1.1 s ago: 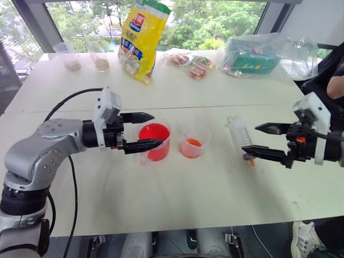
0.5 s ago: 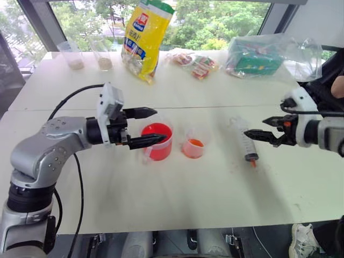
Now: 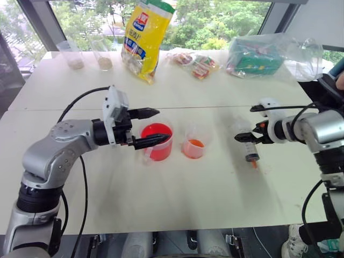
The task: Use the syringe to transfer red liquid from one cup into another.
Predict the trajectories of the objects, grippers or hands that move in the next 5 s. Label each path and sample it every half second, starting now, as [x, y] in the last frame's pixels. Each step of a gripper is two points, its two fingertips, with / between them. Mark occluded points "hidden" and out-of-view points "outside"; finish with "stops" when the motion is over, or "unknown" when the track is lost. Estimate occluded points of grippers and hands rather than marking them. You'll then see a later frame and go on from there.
clear plastic syringe: [245, 141] [248, 141] [212, 110] [167, 70] [160, 86] [156, 99] [154, 110] [155, 107] [156, 104] [153, 103] [151, 99]
left gripper: [160, 112]/[170, 136] [158, 111]/[170, 135] [142, 90]/[154, 113] [126, 68]/[139, 89] [130, 69]/[142, 87] [139, 70]/[150, 84] [148, 71]/[156, 81] [155, 75]/[157, 77] [155, 69]/[157, 70] [147, 62]/[153, 70] [136, 60]/[147, 75]
right gripper: [250, 130]/[234, 138] [243, 132]/[233, 137] [210, 101]/[196, 108] [169, 61]/[152, 70] [162, 77]/[147, 86] [158, 91]/[144, 101] [156, 101]/[143, 111] [157, 99]/[144, 108] [158, 98]/[145, 108] [155, 99]/[141, 109] [153, 96]/[139, 106]

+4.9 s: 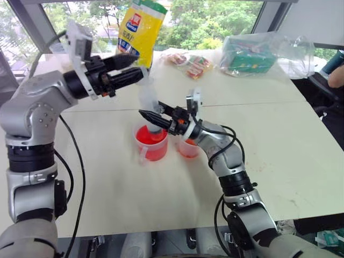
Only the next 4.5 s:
clear plastic syringe: [150, 103] [164, 76] [203, 49] [195, 95] [195, 97] [193, 99] [193, 101] [193, 103] [193, 105] [202, 96]
left gripper: [138, 56]/[148, 70] [131, 68]/[146, 88] [149, 53]/[163, 74] [179, 34]/[192, 56] [182, 42]/[194, 64] [190, 46]/[198, 66] [199, 64]/[202, 67] [197, 68]/[200, 70] [196, 70]/[199, 73] [171, 61]/[179, 82]
right gripper: [152, 101]/[138, 111] [167, 72]/[151, 81] [206, 47]/[188, 50] [199, 92]/[183, 97] [198, 93]/[182, 100] [196, 95]/[180, 102] [196, 96]/[181, 104] [196, 95]/[180, 104] [196, 95]/[180, 103] [206, 88]/[189, 95]

